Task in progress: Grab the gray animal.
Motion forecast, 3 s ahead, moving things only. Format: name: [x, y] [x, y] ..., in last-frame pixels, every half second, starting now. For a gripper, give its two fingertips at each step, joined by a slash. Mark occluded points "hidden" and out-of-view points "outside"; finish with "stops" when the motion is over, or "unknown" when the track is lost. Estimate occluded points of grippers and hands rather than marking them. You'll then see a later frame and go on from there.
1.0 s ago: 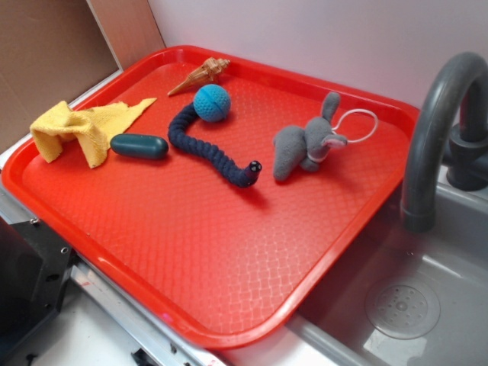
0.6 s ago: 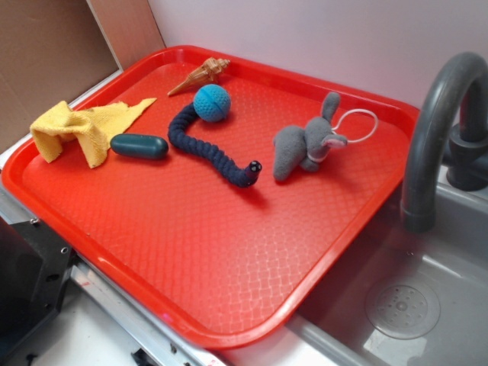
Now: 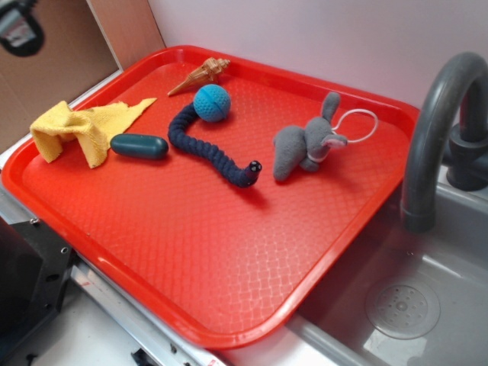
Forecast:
gray plush bunny: [308, 142] [308, 142] [308, 142] [308, 142] [308, 142] [304, 142] [243, 66]
robot's right gripper: [39, 2]/[56, 35] [161, 24]/[170, 67] [259, 78]/[262, 116] [309, 118]/[308, 156] [317, 140]/[312, 177] [319, 146]/[316, 173] [249, 68]/[259, 89]

